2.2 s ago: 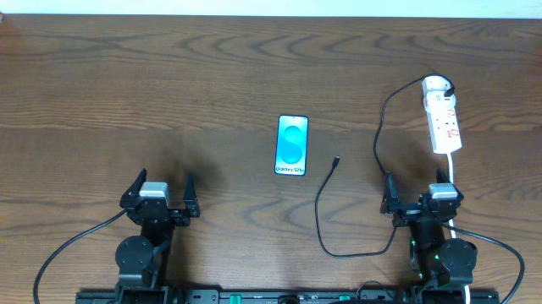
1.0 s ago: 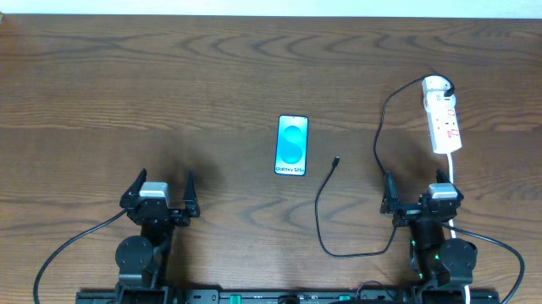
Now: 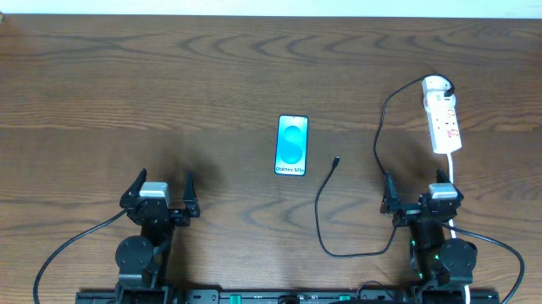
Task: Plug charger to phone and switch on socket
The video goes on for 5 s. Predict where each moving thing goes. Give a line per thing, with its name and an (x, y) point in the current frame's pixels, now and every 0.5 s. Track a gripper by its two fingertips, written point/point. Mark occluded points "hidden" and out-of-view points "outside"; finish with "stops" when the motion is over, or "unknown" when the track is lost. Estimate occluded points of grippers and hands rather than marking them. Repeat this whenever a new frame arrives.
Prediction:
robot's left gripper: (146, 171)/(190, 175) (167, 170)/(206, 178) (172, 151)/(212, 170) (224, 120)/(250, 126) (226, 136)/(268, 135) (260, 150)/(299, 149) (268, 139)/(305, 140) (273, 135)/(309, 135) (277, 137)/(313, 137) (279, 139)/(314, 142) (277, 144)/(311, 147)

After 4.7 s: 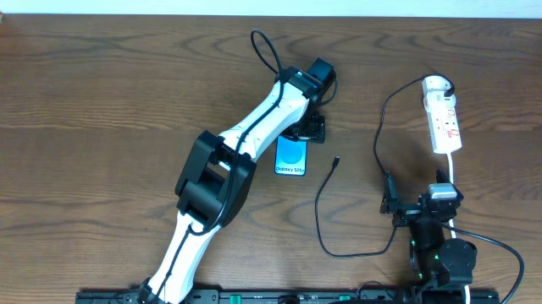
blue-screen Galaxy smartphone: (291, 145) (291, 145) (291, 145) (291, 145) (291, 145) (292, 145) (291, 146) (308, 148) (330, 144) (312, 114) (284, 93)
robot's left gripper: (278, 139)/(313, 141) (277, 144)/(311, 147) (278, 144)/(312, 147) (277, 145)/(311, 149) (277, 145)/(310, 150) (279, 146)/(308, 150) (280, 146)/(307, 150) (287, 145)/(316, 147) (321, 152)/(347, 141) (306, 122)/(320, 95) (278, 104)/(285, 72)

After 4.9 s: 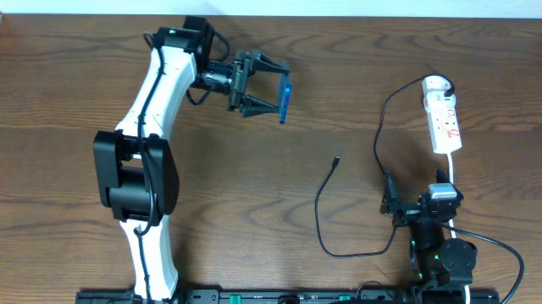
robot's right gripper: (388, 174)/(434, 171) (388, 174)/(435, 171) (394, 173)/(442, 172) (372, 190)/(406, 163) (348, 155)/(372, 134) (306, 167)/(324, 157) (257, 129)/(305, 119) (268, 97)/(309, 99) (271, 95)/(292, 96) (275, 95)/(285, 95) (282, 94)/(282, 94)

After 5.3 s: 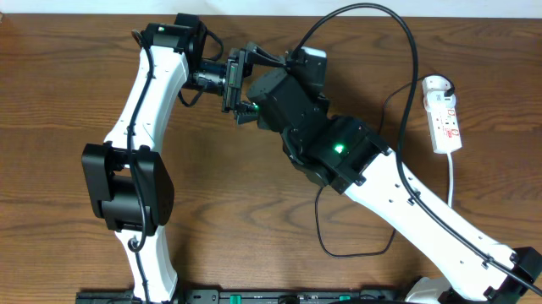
blue-screen Galaxy smartphone: hidden hidden (290, 82) (287, 83) (285, 85) (283, 85) (281, 84) (280, 84) (278, 86) (270, 90) (264, 94)
robot's left gripper: (278, 111)/(286, 66) (279, 105)/(285, 70) (280, 101)/(284, 75) (281, 96)/(284, 79) (282, 92)/(283, 82) (282, 87)/(282, 84) (282, 89)/(282, 87) (282, 83)/(282, 82) (277, 86)/(277, 85) (269, 90)/(270, 90) (263, 95)/(264, 94)
robot's right gripper: (285, 90)/(285, 90) (300, 82)/(300, 82) (294, 87)/(294, 87) (288, 87)/(288, 87) (289, 90)/(289, 90) (288, 89)/(288, 89) (291, 76)/(293, 100) (329, 70)/(359, 112) (365, 105)/(409, 128) (342, 151)/(380, 167) (338, 152)/(371, 168)

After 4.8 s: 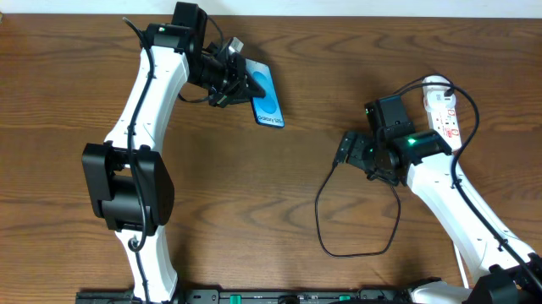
robot's right gripper: (340, 151)/(374, 168) (327, 150)/(361, 167) (326, 156)/(349, 166) (326, 164)/(347, 173) (330, 165)/(343, 172) (330, 168)/(341, 173) (327, 168)/(335, 172) (327, 167)/(335, 171) stops

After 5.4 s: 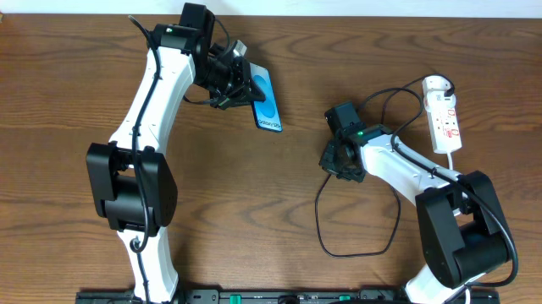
blue-screen Galaxy smartphone: (265, 97) (265, 97) (279, 78) (295, 55) (308, 36) (313, 35) stops
black charger cable: (379, 172) (379, 172) (377, 171) (374, 168) (368, 164) (365, 159) (362, 154) stops
robot's left gripper: (263, 98)/(264, 97) (263, 98)/(264, 97) (268, 93)/(269, 93) (293, 58)/(293, 57) (313, 39)/(313, 39) stops
robot's right gripper: (331, 167)/(336, 169) (332, 168)/(334, 169) (332, 168)/(332, 168) (321, 144)/(321, 144) (303, 136)/(303, 136) (305, 126)/(305, 126) (309, 112)/(309, 112) (310, 105)/(310, 105) stops

